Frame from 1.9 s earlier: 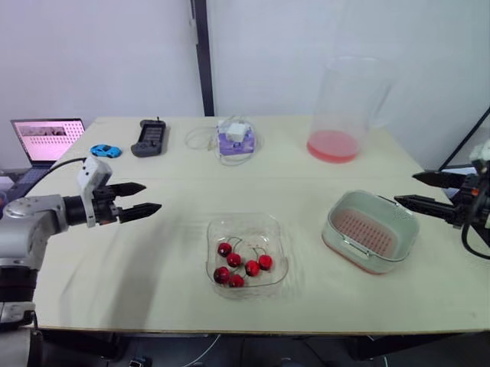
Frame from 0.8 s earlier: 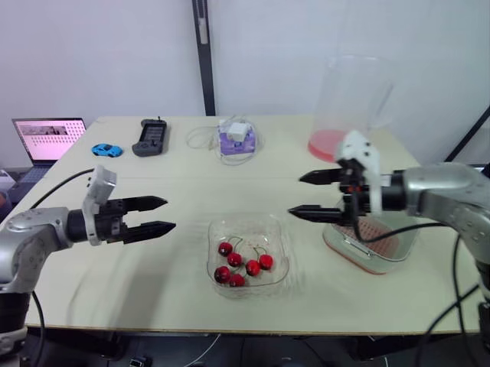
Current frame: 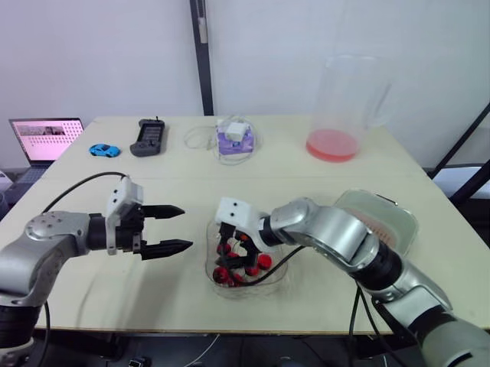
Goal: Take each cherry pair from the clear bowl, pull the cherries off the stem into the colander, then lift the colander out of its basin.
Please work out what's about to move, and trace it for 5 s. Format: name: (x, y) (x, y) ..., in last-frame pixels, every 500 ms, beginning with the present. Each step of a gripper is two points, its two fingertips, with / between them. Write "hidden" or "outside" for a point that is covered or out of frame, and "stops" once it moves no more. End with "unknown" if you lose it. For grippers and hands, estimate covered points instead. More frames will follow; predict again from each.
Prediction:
red cherry: (233, 260) (233, 260) (233, 259) (233, 257) (242, 230) (244, 216) (244, 194) (242, 200) (241, 206) (240, 206) (247, 208)
red cherry: (224, 249) (224, 249) (224, 248) (222, 250) (228, 225) (228, 213) (230, 196) (226, 202) (223, 207) (223, 208) (229, 210)
green forked cherry stem: hidden hidden hidden hidden (236, 196) (231, 196) (231, 179) (231, 186) (231, 192) (231, 193) (236, 195)
left gripper: (185, 212)/(193, 243) (182, 216)/(190, 248) (182, 219)/(189, 250) (183, 219)/(190, 250) (188, 211)/(195, 238) (206, 193)/(213, 216) (230, 172)/(239, 189) (234, 179)/(241, 190) (239, 185)/(244, 191) (241, 187)/(243, 190) (247, 187)/(250, 190)
right gripper: (220, 240)/(216, 262) (227, 246)/(227, 266) (227, 249)/(229, 267) (230, 251)/(230, 263) (240, 223)/(241, 237) (241, 208)/(247, 225) (243, 187)/(245, 199) (243, 190)/(244, 206) (242, 193)/(243, 214) (253, 193)/(255, 231) (264, 187)/(251, 219)

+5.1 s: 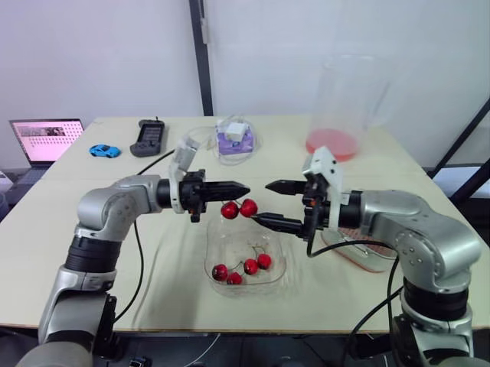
red cherry: (248, 208) (256, 205) (259, 204) (268, 204) (296, 196) (344, 203) hidden hidden hidden hidden hidden
red cherry: (230, 210) (236, 208) (237, 205) (242, 208) (244, 207) (245, 206) (246, 204) (251, 203) (256, 201) stops
green forked cherry stem: (237, 196) (244, 193) (245, 192) (248, 195) (249, 195) (248, 193) (249, 191) (253, 190) (257, 189) stops
left gripper: (248, 187)/(250, 190) (255, 184)/(258, 187) (257, 183)/(260, 186) (259, 185)/(262, 188) (260, 183)/(263, 186) (259, 181)/(262, 184) (260, 179)/(263, 182) (265, 178)/(268, 181) (270, 176)/(273, 179) stops
right gripper: (265, 187)/(250, 217) (252, 192)/(240, 216) (254, 193)/(242, 211) (261, 198)/(253, 212) (288, 192)/(281, 202) (336, 200)/(330, 209) (344, 205)/(335, 219) (299, 196)/(288, 217) (259, 188)/(246, 214) (250, 191)/(239, 205) (251, 196)/(245, 205)

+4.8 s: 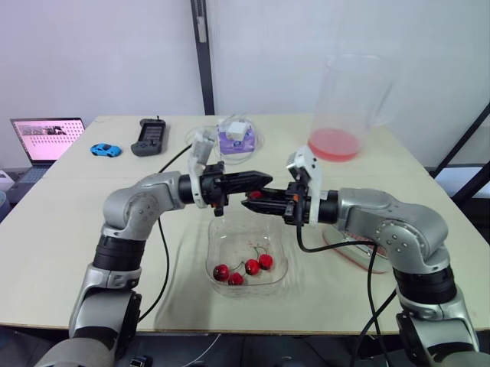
red cherry: (255, 197) (266, 206) (304, 199) (359, 213) (374, 224) (369, 224) (365, 219) (365, 219) (365, 219) (365, 222) hidden
green forked cherry stem: (259, 187) (261, 190) (261, 191) (259, 192) (256, 193) (218, 194) (160, 231) (148, 256) (142, 261) stops
left gripper: (269, 176)/(273, 179) (271, 177)/(274, 180) (270, 176)/(273, 179) (268, 178)/(271, 181) (266, 179)/(269, 182) (226, 180)/(230, 183) (168, 219)/(171, 220) (147, 244)/(157, 247) (119, 222)/(134, 232) (160, 221)/(168, 245) (179, 226)/(186, 253)
right gripper: (247, 193)/(240, 202) (258, 202)/(253, 210) (295, 195)/(290, 203) (352, 208)/(346, 218) (365, 191)/(356, 213) (319, 167)/(316, 197) (286, 164)/(289, 196) (285, 161)/(287, 194) (288, 162)/(289, 196) (264, 177)/(263, 213) (256, 207)/(255, 239)

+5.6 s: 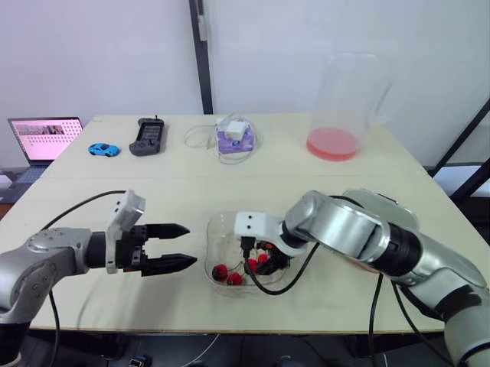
red cherry: (264, 261) (264, 261) (263, 261) (264, 260) (264, 258) (265, 257) (257, 254) (246, 249) (244, 248) (247, 243) (249, 220)
red cherry: (250, 266) (251, 266) (252, 265) (252, 263) (252, 261) (253, 259) (243, 256) (231, 253) (229, 252) (233, 249) (236, 227)
green forked cherry stem: hidden hidden hidden hidden hidden hidden hidden hidden hidden (234, 234) (239, 211)
left gripper: (190, 231)/(198, 259) (192, 230)/(200, 257) (193, 229)/(202, 255) (194, 228)/(204, 254) (195, 228)/(204, 254) (196, 228)/(205, 254) (197, 227)/(206, 254) (198, 226)/(207, 253) (198, 226)/(206, 253) (198, 225)/(206, 252) (212, 199)/(222, 221)
right gripper: (253, 246)/(255, 272) (249, 246)/(250, 270) (246, 245)/(245, 267) (248, 246)/(250, 267) (253, 248)/(257, 267) (257, 250)/(264, 267) (251, 246)/(255, 264) (243, 241)/(243, 261) (241, 240)/(240, 259) (244, 237)/(245, 249) (248, 214)/(249, 226)

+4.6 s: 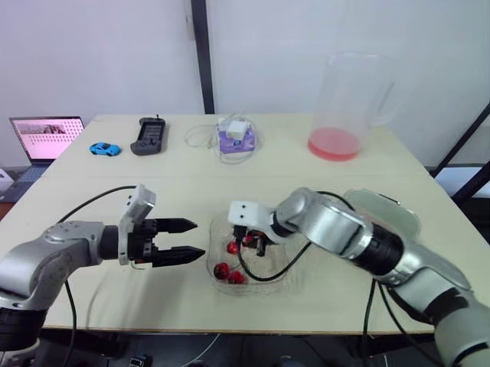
red cherry: (248, 242) (249, 214) (249, 190) (252, 184) (252, 184) (254, 185) (252, 201) (257, 211) (259, 213) (262, 214) (289, 222)
red cherry: (234, 248) (236, 222) (237, 200) hidden (237, 195) (236, 197) (234, 206) (238, 215) (240, 215) (242, 215) (244, 213)
green forked cherry stem: (234, 234) (241, 205) (245, 180) (245, 173) (245, 175) (247, 179) (251, 189) (256, 198) (258, 198) (260, 199) (263, 198)
left gripper: (198, 225)/(206, 252) (216, 192)/(226, 213) (235, 163)/(249, 177) (251, 161)/(266, 175) (257, 162)/(260, 164) (259, 165)/(262, 167) (262, 175)/(266, 178) (269, 186)/(272, 189) (272, 185)/(275, 188) (275, 184)/(278, 187) (277, 183)/(280, 186)
right gripper: (245, 236)/(246, 246) (248, 209)/(249, 221) (249, 183)/(250, 197) (250, 178)/(250, 192) (254, 177)/(253, 196) (269, 180)/(260, 210) (278, 184)/(265, 209) (262, 197)/(249, 218) (261, 202)/(251, 218) (260, 208)/(253, 218) (286, 216)/(281, 226)

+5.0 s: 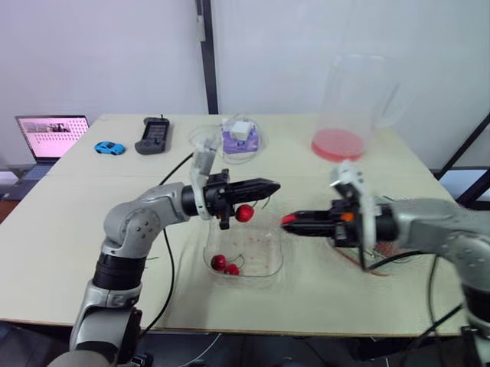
red cherry: hidden hidden hidden (363, 241) hidden hidden hidden (353, 235) (351, 232) (348, 229) (347, 226)
red cherry: hidden hidden hidden (381, 250) hidden hidden hidden (367, 245) (363, 243) (357, 240) (354, 237)
red cherry: (289, 222) (320, 227) (351, 233) (382, 239) hidden hidden hidden (374, 239) (375, 241) (376, 243) (377, 247)
red cherry: (244, 213) (245, 211) (245, 208) (246, 205) (246, 208) (252, 215) (264, 230) (328, 206) (366, 193) (364, 205) (363, 212)
green forked cherry stem: (263, 198) (263, 195) (263, 192) (263, 189) (263, 191) (263, 193) (264, 197) (260, 197) (241, 201) (214, 209) (177, 219)
left gripper: (277, 183)/(280, 186) (277, 179)/(280, 182) (276, 175)/(279, 178) (276, 171)/(279, 174) (275, 172)/(278, 175) (276, 175)/(279, 178) (278, 179)/(282, 182) (274, 179)/(277, 182) (255, 184)/(258, 187) (229, 193)/(232, 196) (191, 205)/(194, 208)
right gripper: (286, 216)/(281, 226) (280, 208)/(274, 224) (275, 201)/(267, 223) (269, 193)/(260, 222) (250, 200)/(242, 217) (244, 211)/(238, 221) (258, 226)/(252, 236) (322, 202)/(315, 212) (351, 174)/(346, 190) (335, 160)/(334, 188) (318, 157)/(321, 192)

